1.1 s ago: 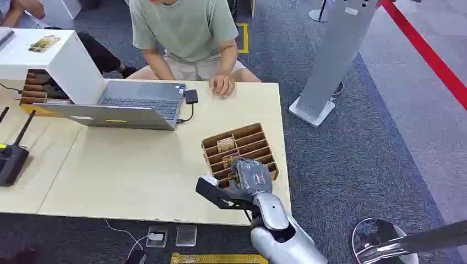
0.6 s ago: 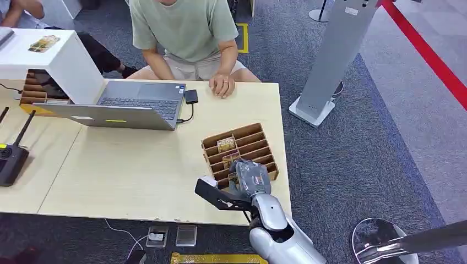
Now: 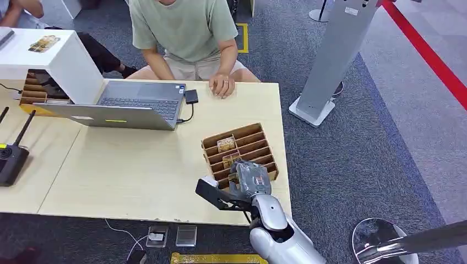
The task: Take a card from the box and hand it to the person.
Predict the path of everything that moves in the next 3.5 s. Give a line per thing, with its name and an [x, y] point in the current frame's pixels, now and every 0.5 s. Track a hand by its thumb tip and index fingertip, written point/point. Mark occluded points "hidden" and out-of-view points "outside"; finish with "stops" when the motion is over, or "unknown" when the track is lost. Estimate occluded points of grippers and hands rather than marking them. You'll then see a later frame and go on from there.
brown cardboard divider box: [240, 156] [240, 156] [246, 164] stops
small gold card: [235, 179] [236, 179] [236, 178] [232, 166] [217, 147] [224, 96] [222, 99] [177, 61]
gray five-fingered robot hand: [233, 184]/[233, 168] [233, 177]/[235, 169] [233, 175]/[234, 167] [228, 163]/[230, 155] [215, 147]/[218, 136] [220, 97]/[221, 85] [220, 107]/[219, 82] [254, 109]/[248, 78]
human hand on the right: [210, 88]/[214, 94] [211, 88]/[215, 94] [211, 89]/[215, 95] [212, 77]/[215, 83] [215, 88]/[221, 103] [214, 97]/[227, 105] [216, 101]/[225, 106] [179, 65]/[181, 69]

